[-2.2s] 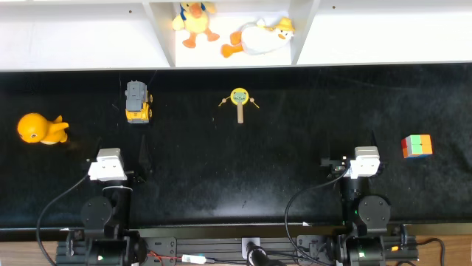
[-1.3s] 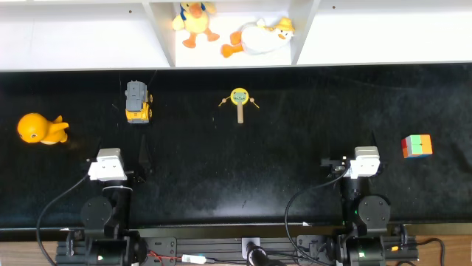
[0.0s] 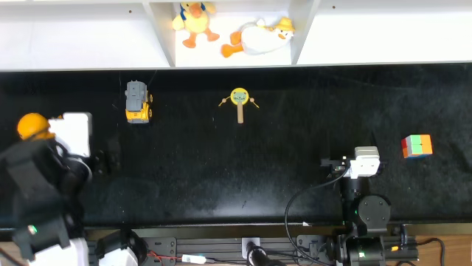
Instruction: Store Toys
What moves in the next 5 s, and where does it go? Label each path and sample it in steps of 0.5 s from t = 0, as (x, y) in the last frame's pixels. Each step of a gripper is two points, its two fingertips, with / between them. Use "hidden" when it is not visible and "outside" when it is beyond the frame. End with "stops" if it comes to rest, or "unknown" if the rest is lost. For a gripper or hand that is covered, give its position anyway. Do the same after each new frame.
orange dinosaur toy: (44, 129) (44, 129) (44, 129) (44, 129) (42, 129) (45, 117) (37, 85) (39, 68) (44, 55) (48, 42) (53, 39)
robot's left gripper: (77, 134)/(120, 134) (22, 145)/(66, 141) (5, 141)/(47, 141) (15, 130)/(54, 131) (26, 131)/(43, 131) (38, 125)/(43, 124) (27, 81)/(32, 80) (28, 69)/(32, 68) (35, 57)/(39, 56) (39, 44)/(43, 43) (45, 38)/(50, 38)

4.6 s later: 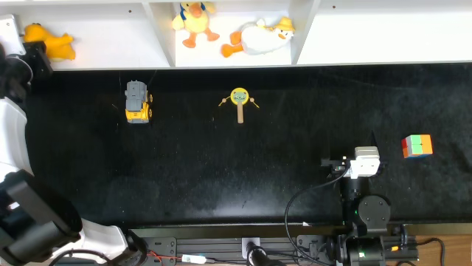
yellow and grey toy truck: (138, 102) (138, 102) (138, 102) (138, 102) (138, 102) (138, 102) (139, 101) (138, 105) (136, 111) (133, 92) (130, 58)
robot's left gripper: (40, 45)/(44, 44) (47, 37)/(52, 36) (34, 38)/(68, 33) (38, 51)/(74, 45) (87, 104)/(121, 101) (125, 109)/(157, 112) (127, 108)/(153, 110) (132, 106)/(148, 107) (127, 125)/(143, 125) (120, 102)/(136, 103) (116, 60)/(133, 61)

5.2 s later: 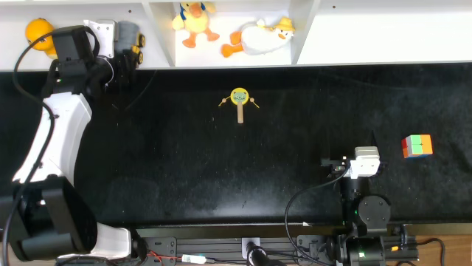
robot's left gripper: (116, 55)/(138, 55) (102, 81)/(138, 80) (102, 117)/(145, 121) (111, 135)/(151, 138) stops
robot's right gripper: (329, 133)/(371, 131) (329, 133)/(371, 131) (329, 133)/(371, 131) (329, 133)/(371, 131) (329, 133)/(371, 131) (321, 136)/(360, 133) (269, 129)/(306, 124) (233, 115)/(267, 111) (230, 115)/(258, 113) (242, 113)/(244, 113) (286, 130)/(289, 130)

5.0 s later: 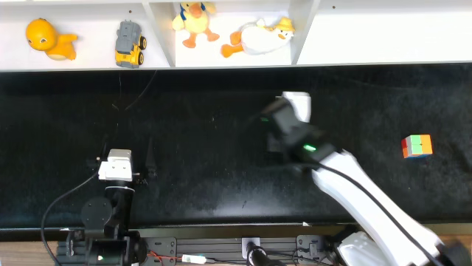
yellow rattle drum: hidden (350, 58) (333, 40) (326, 30) stops
robot's right gripper: (286, 130)/(289, 130) (352, 89)/(355, 89) (333, 52)/(337, 51) (320, 45)/(333, 43) (329, 83)/(372, 78) (338, 139)/(384, 134) (369, 131)/(413, 135) (398, 153)/(439, 152) (401, 154)/(439, 150) (402, 151)/(430, 151) (408, 147)/(426, 148)

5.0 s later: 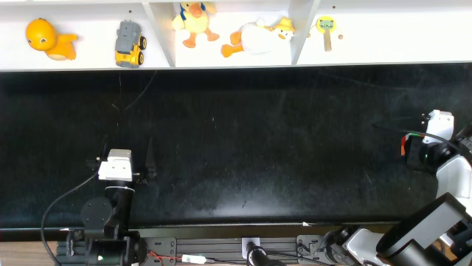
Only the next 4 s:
multicoloured puzzle cube: (416, 146) (425, 106) (430, 68) (421, 44) (409, 40) stops
robot's right gripper: (408, 147)/(426, 148) (404, 130)/(423, 133) (423, 65)/(444, 67) (413, 40)/(433, 42) (393, 42)/(430, 45) (384, 102)/(424, 109) (334, 123)/(373, 126) (333, 132)/(373, 135) (334, 132)/(377, 132)

